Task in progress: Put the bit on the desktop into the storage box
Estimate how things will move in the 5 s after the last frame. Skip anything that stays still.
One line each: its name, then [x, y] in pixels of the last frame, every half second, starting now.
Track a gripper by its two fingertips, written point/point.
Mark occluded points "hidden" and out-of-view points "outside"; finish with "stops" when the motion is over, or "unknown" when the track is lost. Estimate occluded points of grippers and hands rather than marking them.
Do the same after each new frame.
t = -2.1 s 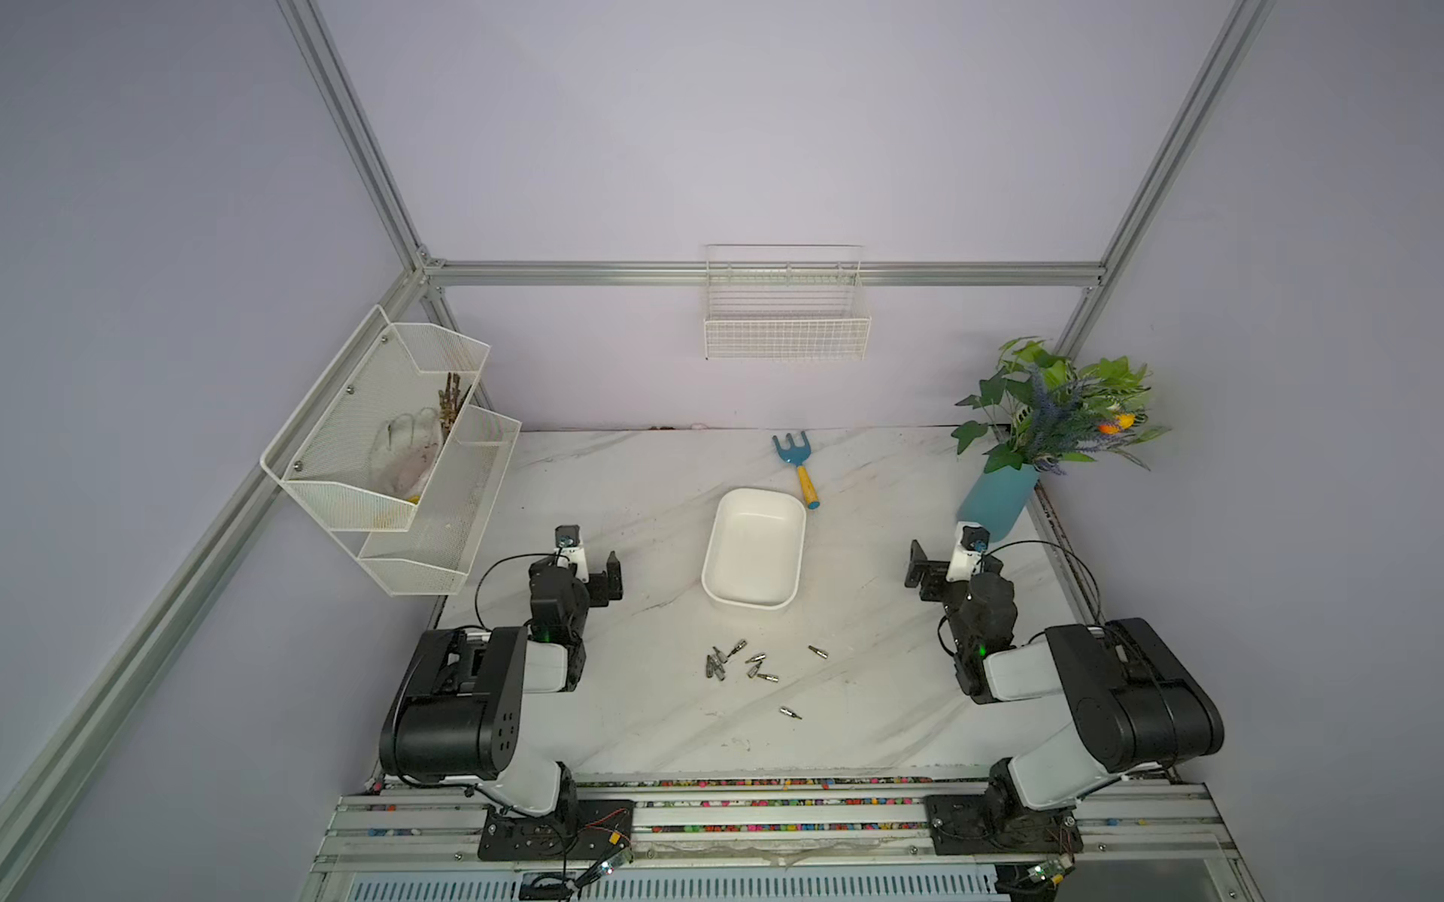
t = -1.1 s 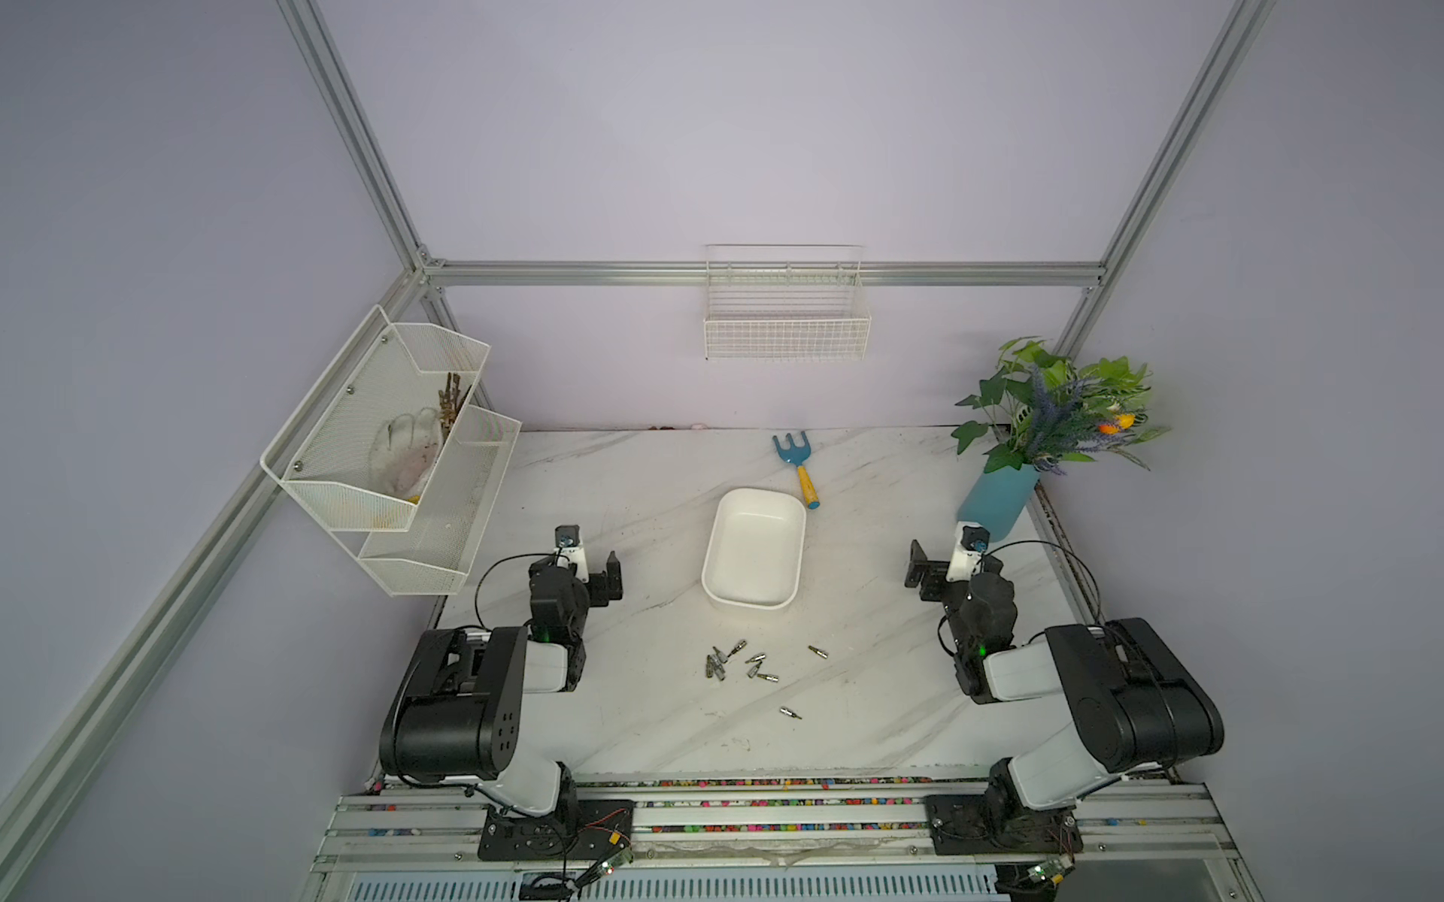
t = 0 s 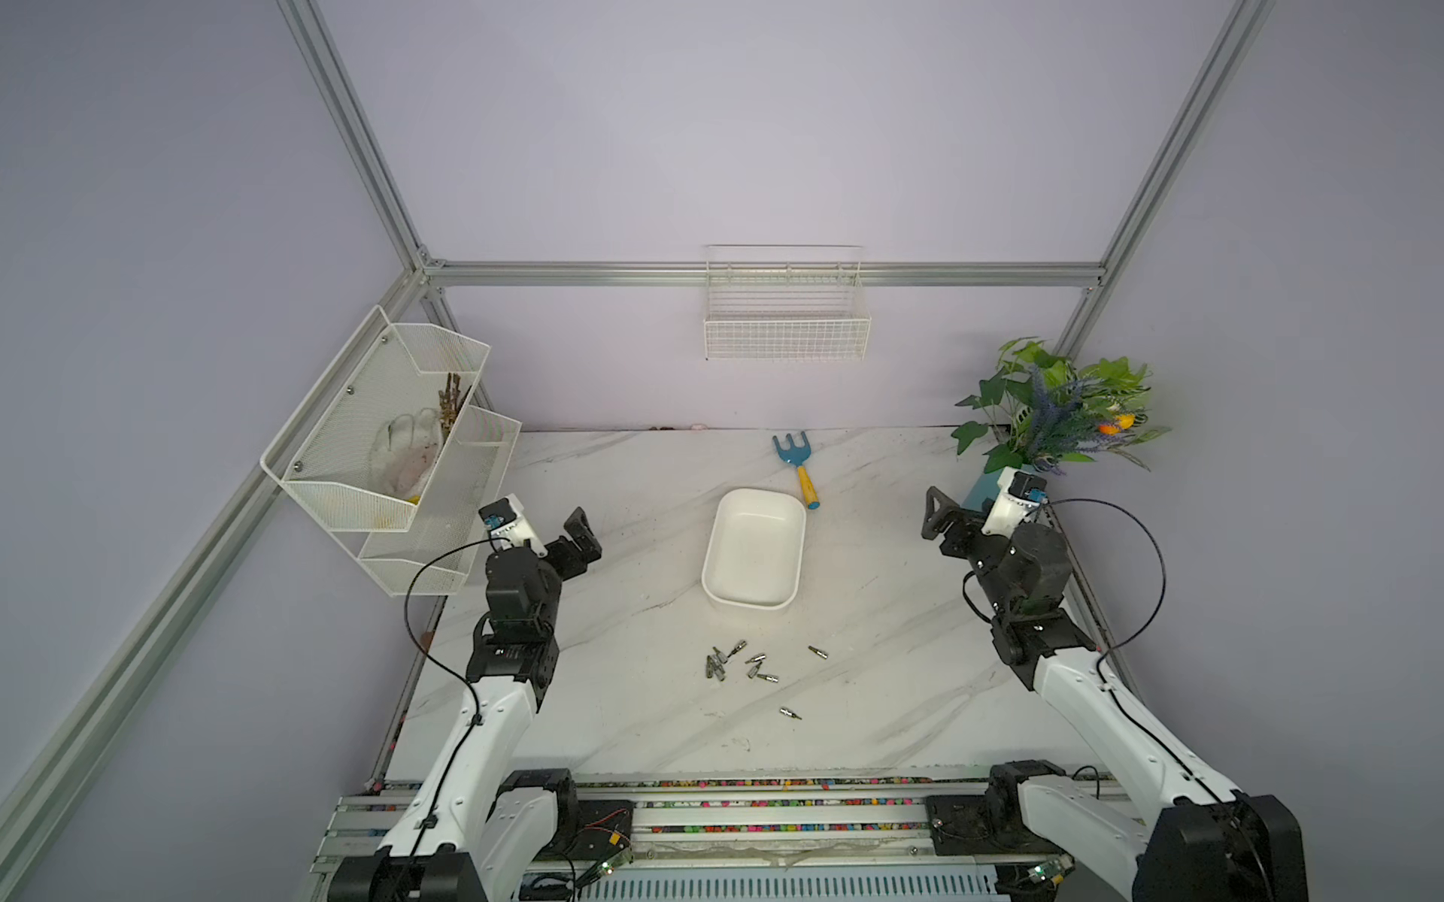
robot's left gripper: [527, 533]/[581, 511] [608, 554]/[656, 541] [655, 563]/[703, 558] [645, 568]/[695, 567] stops
robot's right gripper: [928, 490]/[980, 501] [840, 553]/[879, 554] [816, 610]/[851, 604] [800, 641]/[825, 631] [811, 658]/[827, 649] [818, 659]/[828, 653] [816, 657]/[824, 653] [818, 656]/[823, 653] [819, 626]/[824, 623] [775, 567]/[781, 564] [738, 553]/[743, 551]

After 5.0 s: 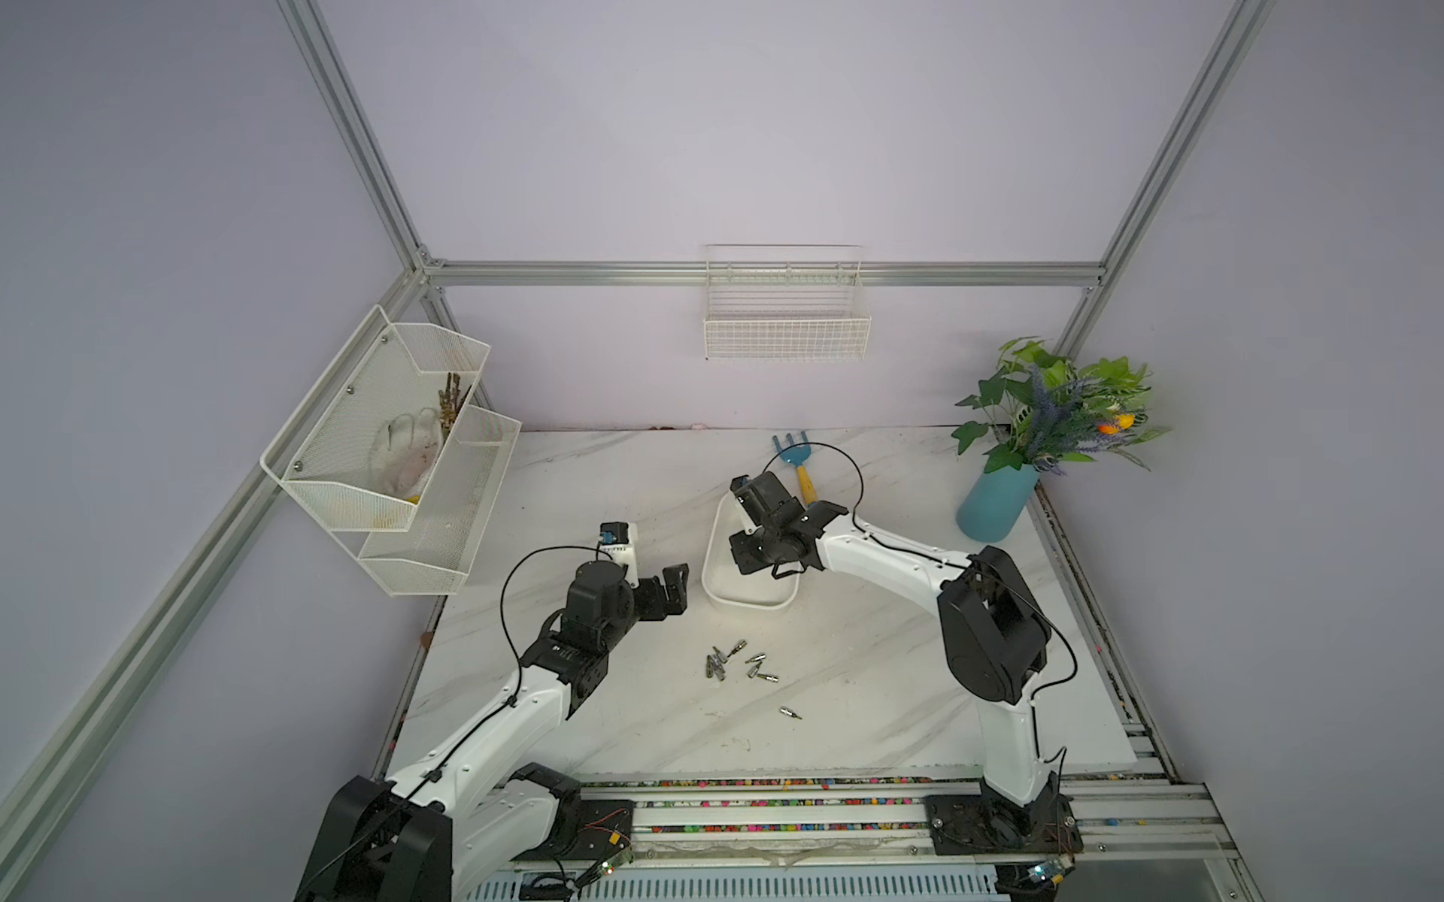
robot's left gripper: [635, 570]/[686, 568] [635, 571]/[686, 569] [636, 574]/[688, 571] [668, 619]/[722, 619] [675, 652]/[722, 655] [684, 662]/[720, 667] [684, 665]/[715, 669] [687, 668]/[711, 672] [697, 669]/[709, 671] [693, 674]/[701, 675] [714, 627]/[721, 628]
robot's right gripper: [738, 553]/[743, 551] [731, 553]/[746, 548] [766, 555]/[790, 546] [812, 583]/[867, 570] [833, 572]/[891, 566] stops

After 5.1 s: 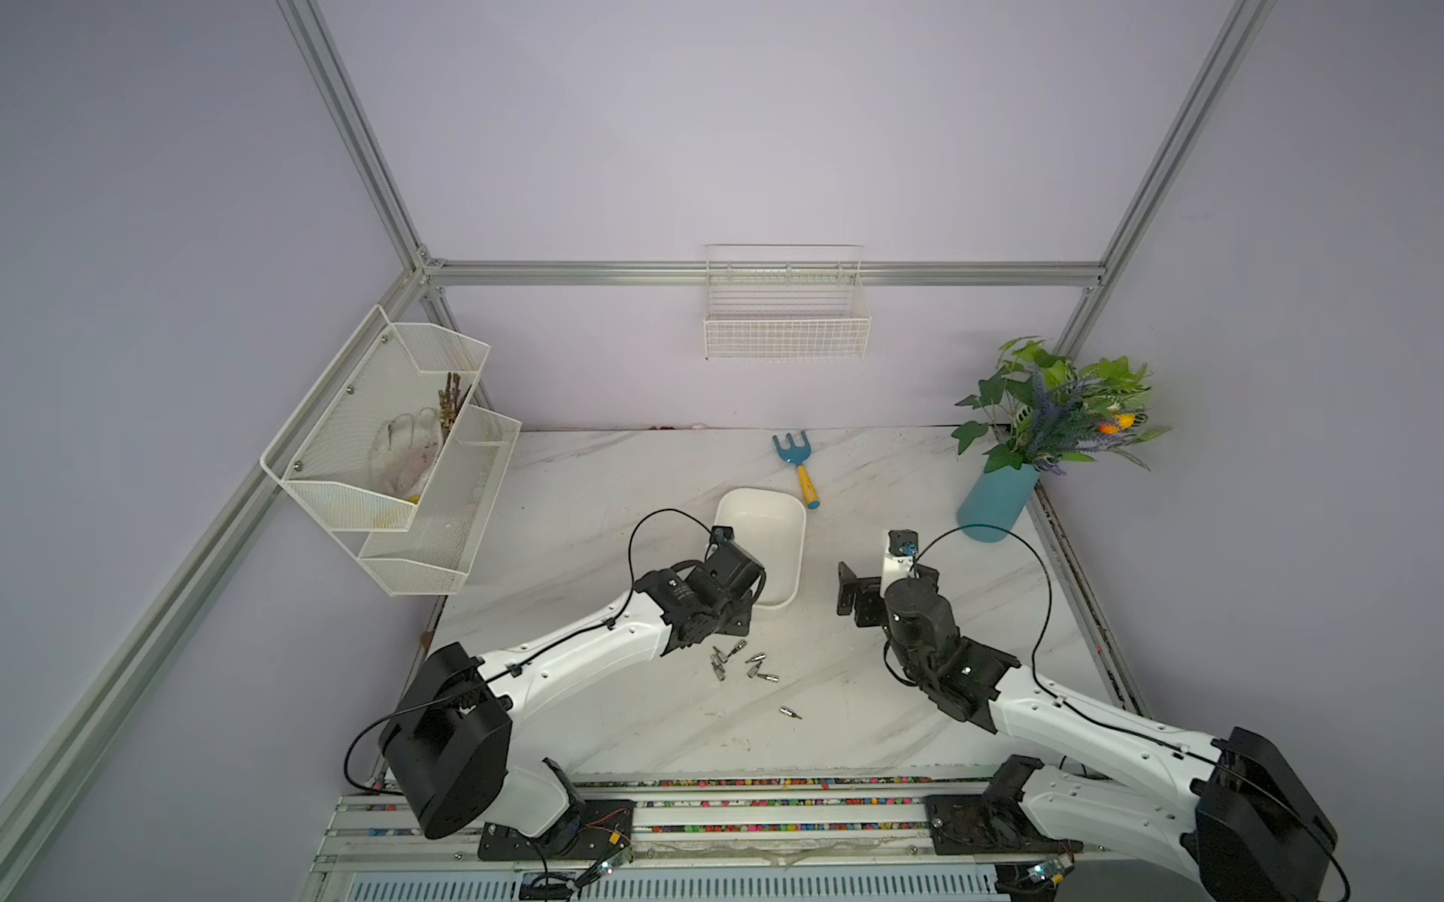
robot's left gripper: [723, 606]/[731, 606] [743, 554]/[749, 555] [727, 546]/[765, 549] [653, 567]/[708, 563] [631, 588]/[687, 586] stops
robot's right gripper: [839, 566]/[899, 562] [839, 566]/[898, 561] [812, 593]/[859, 578] [777, 681]/[809, 659] [779, 717]/[795, 699] [782, 722]/[793, 710] [782, 719]/[787, 712] [780, 704]/[784, 699] [764, 617]/[769, 613] [754, 557]/[760, 555] [750, 547]/[769, 542]

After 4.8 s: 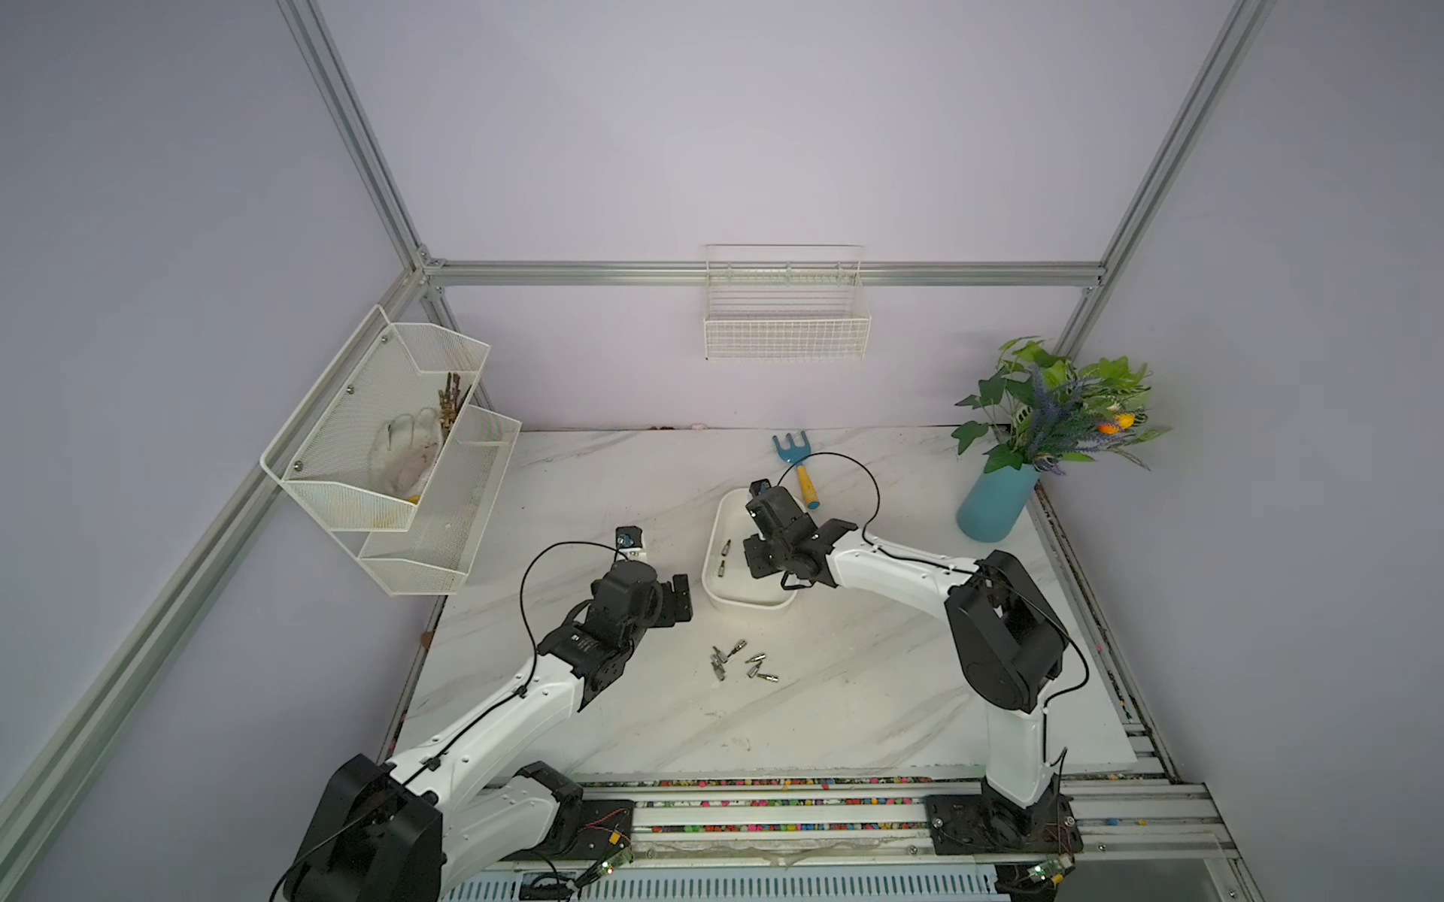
robot's left gripper: [628, 582]/[685, 579] [636, 588]/[693, 588] [674, 623]/[732, 628] [691, 655]/[742, 662] [693, 666]/[736, 671] [686, 668]/[724, 673] [687, 670]/[720, 674] [687, 677]/[712, 678] [685, 686]/[701, 686] [682, 683]/[696, 683] [684, 683]/[690, 683]
robot's right gripper: [753, 550]/[763, 548] [774, 544]/[801, 538] [825, 585]/[879, 576] [838, 572]/[894, 568] stops

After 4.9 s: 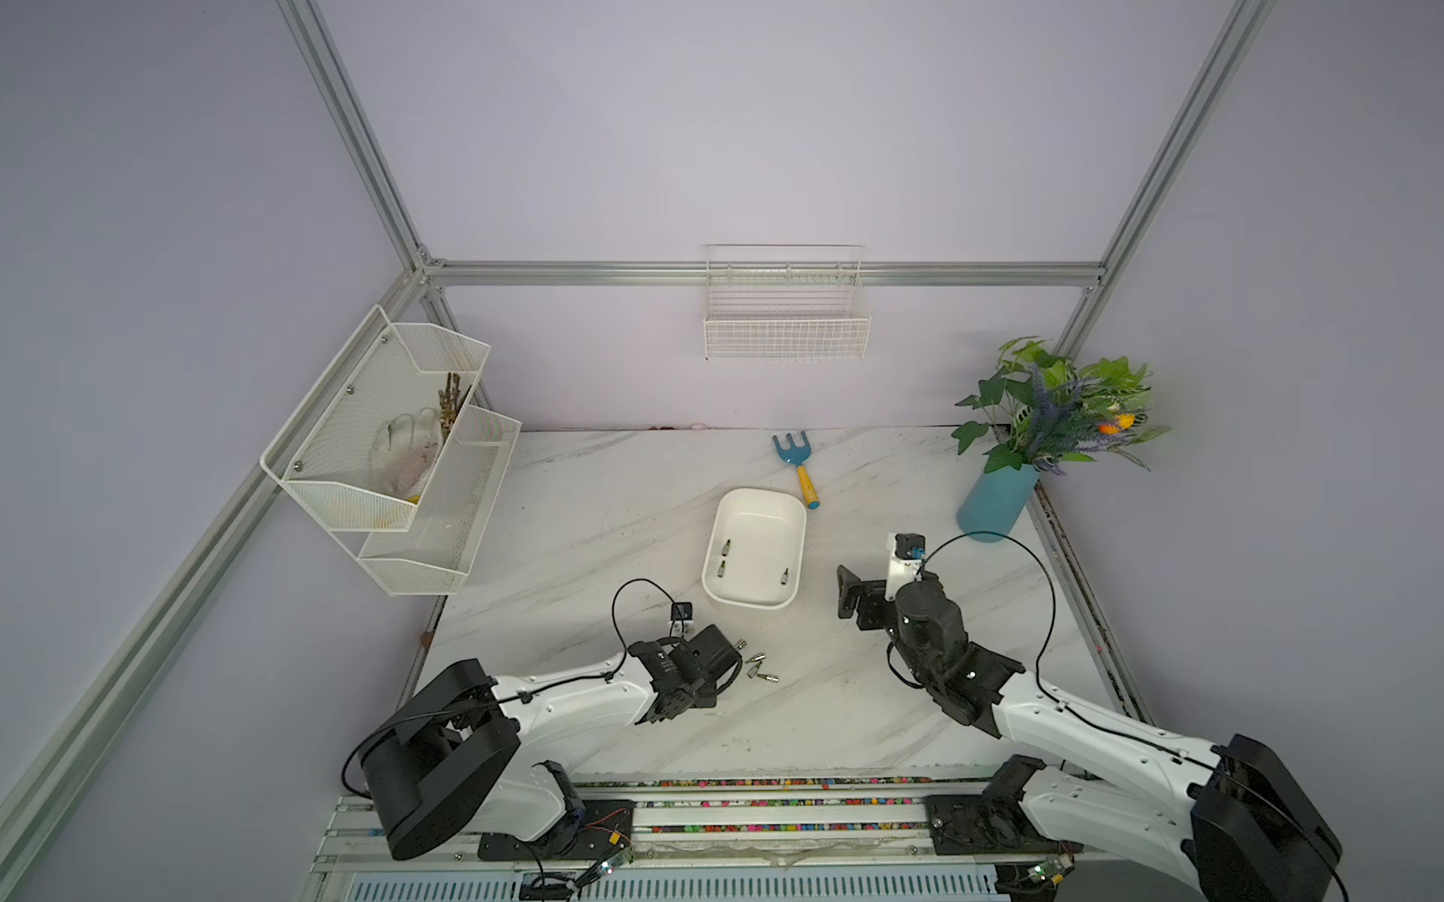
robot's left gripper: [683, 683]/[691, 683] [680, 687]/[686, 687] [686, 654]/[691, 653] [741, 558]/[746, 558] [740, 542]/[766, 544] [683, 545]/[738, 544] [630, 591]/[685, 586] [619, 583]/[676, 577] stops
robot's right gripper: [840, 569]/[896, 566] [840, 569]/[896, 566] [840, 569]/[896, 566] [839, 569]/[896, 566] [830, 576]/[885, 567] [791, 597]/[831, 578] [755, 666]/[781, 643] [761, 684]/[777, 667] [761, 687]/[772, 674] stops

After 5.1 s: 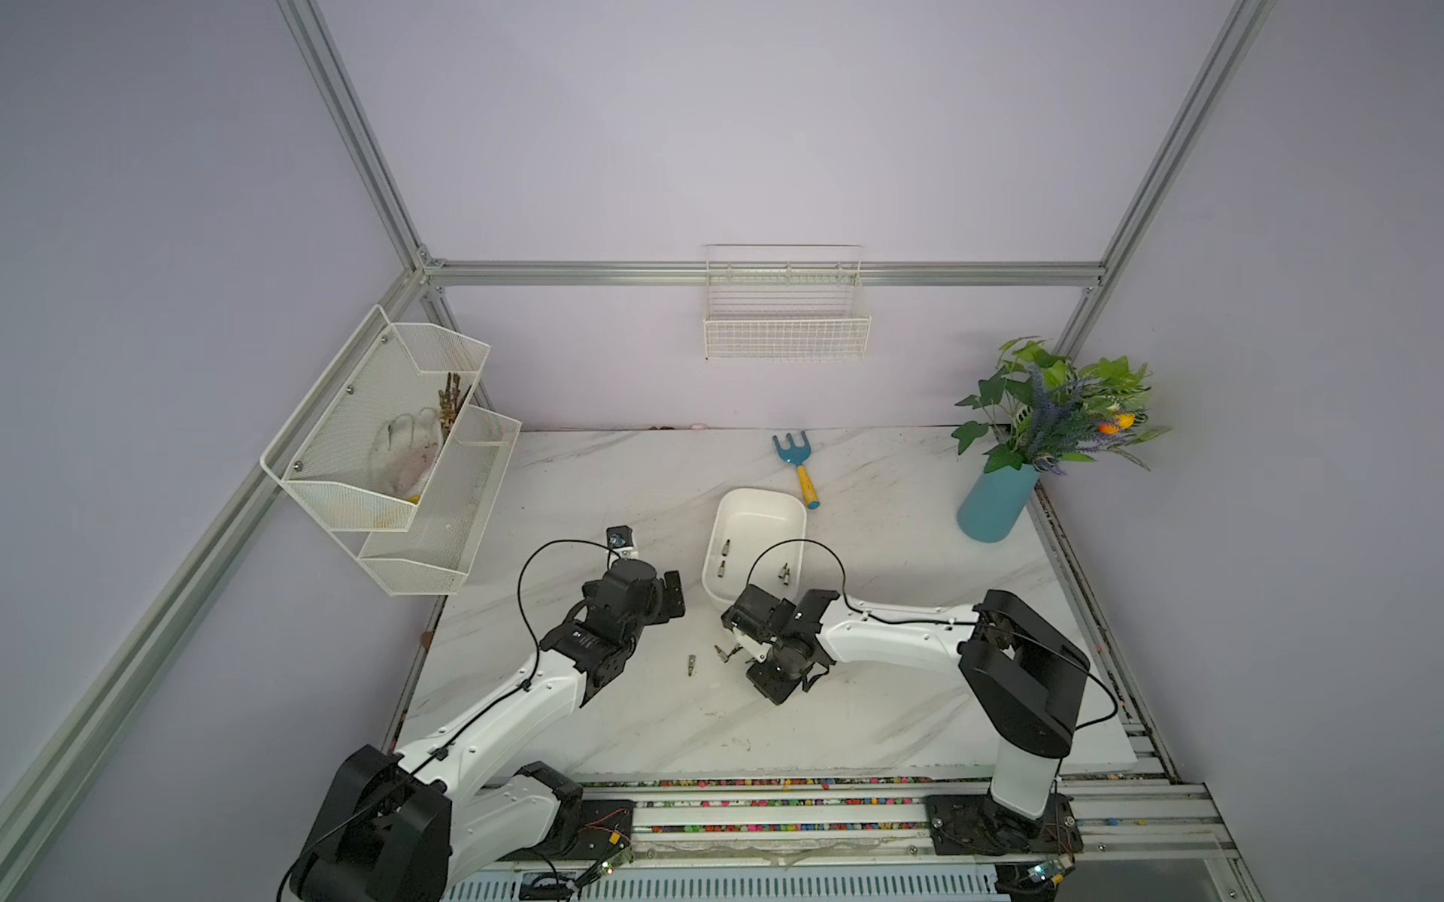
robot's left gripper: [616, 583]/[673, 576] [615, 583]/[672, 576] [615, 583]/[672, 575] [615, 583]/[672, 576] [621, 589]/[677, 583] [646, 614]/[704, 614] [660, 647]/[714, 650] [672, 659]/[707, 661] [679, 661]/[701, 663] stops
robot's right gripper: [768, 687]/[773, 681] [776, 677]/[780, 672] [759, 607]/[765, 603] [753, 561]/[758, 558] [757, 552]/[779, 543] [805, 574]/[855, 560] [823, 570]/[879, 561] stops

